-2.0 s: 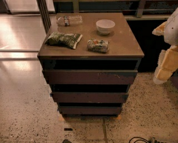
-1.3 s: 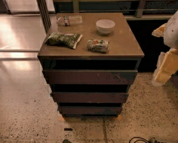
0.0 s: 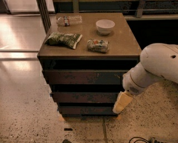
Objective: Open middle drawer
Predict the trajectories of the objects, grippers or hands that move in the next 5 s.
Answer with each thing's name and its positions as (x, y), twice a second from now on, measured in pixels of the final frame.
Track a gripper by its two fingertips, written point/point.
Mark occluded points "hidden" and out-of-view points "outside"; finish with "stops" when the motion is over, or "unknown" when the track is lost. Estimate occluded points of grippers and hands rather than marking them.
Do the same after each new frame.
robot gripper: (115, 112)/(124, 76) (110, 115)/(121, 81) (102, 117)/(113, 87) (101, 117)/(112, 88) (98, 118)/(110, 91) (96, 119)/(107, 94) (94, 116)/(105, 92) (94, 115)/(104, 92) (94, 113)/(103, 91) (94, 112)/(103, 91) (95, 110)/(102, 93)

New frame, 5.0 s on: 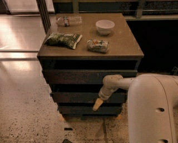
dark grey drawer: (90, 97) (90, 98) (90, 101) (90, 101) (90, 101) (90, 101) (90, 101) (90, 101) (90, 101) (90, 101) (90, 103)
robot gripper: (95, 110)/(102, 93) (95, 111)/(103, 94) (97, 112)/(104, 97) (97, 112)/(105, 96) (98, 111)/(107, 91) (100, 113)/(108, 92) (101, 113)/(110, 93) (103, 114)/(113, 95) (102, 115)/(112, 97) (100, 118)/(109, 99) (102, 121)/(111, 102)

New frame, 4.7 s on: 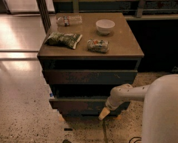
dark grey drawer: (90, 101) (90, 103) (90, 104) (90, 104) (90, 104) (90, 105) (90, 106) (90, 108) (90, 109) (90, 108) (90, 108)
robot gripper: (100, 119)/(110, 100) (103, 122)/(112, 103) (103, 123)/(113, 105) (103, 124)/(112, 105) (103, 124)/(112, 106) (104, 126)/(113, 107) (105, 129)/(114, 110) (109, 141)/(119, 116) (111, 142)/(121, 119) (109, 139)/(119, 116) (108, 135)/(118, 113)

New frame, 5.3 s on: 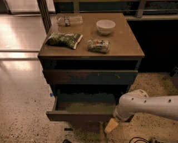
robot gripper: (107, 132)/(117, 111) (107, 132)/(117, 113) (108, 132)/(117, 114) (109, 133)/(118, 115) (111, 138)/(120, 118) (113, 142)/(122, 120) (113, 142)/(122, 120) (110, 142)/(119, 118) (107, 142)/(115, 118) stops

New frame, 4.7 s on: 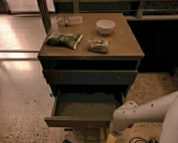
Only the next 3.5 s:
dark grey drawer: (90, 110) (90, 110) (90, 110) (90, 110) (90, 111) (90, 112) (90, 113) (90, 115)
robot gripper: (107, 142)/(115, 119) (107, 142)/(114, 119) (106, 142)/(113, 118) (106, 142)/(113, 118) (107, 142)/(114, 120) (108, 142)/(115, 122) (108, 142)/(115, 124) (109, 142)/(116, 127)

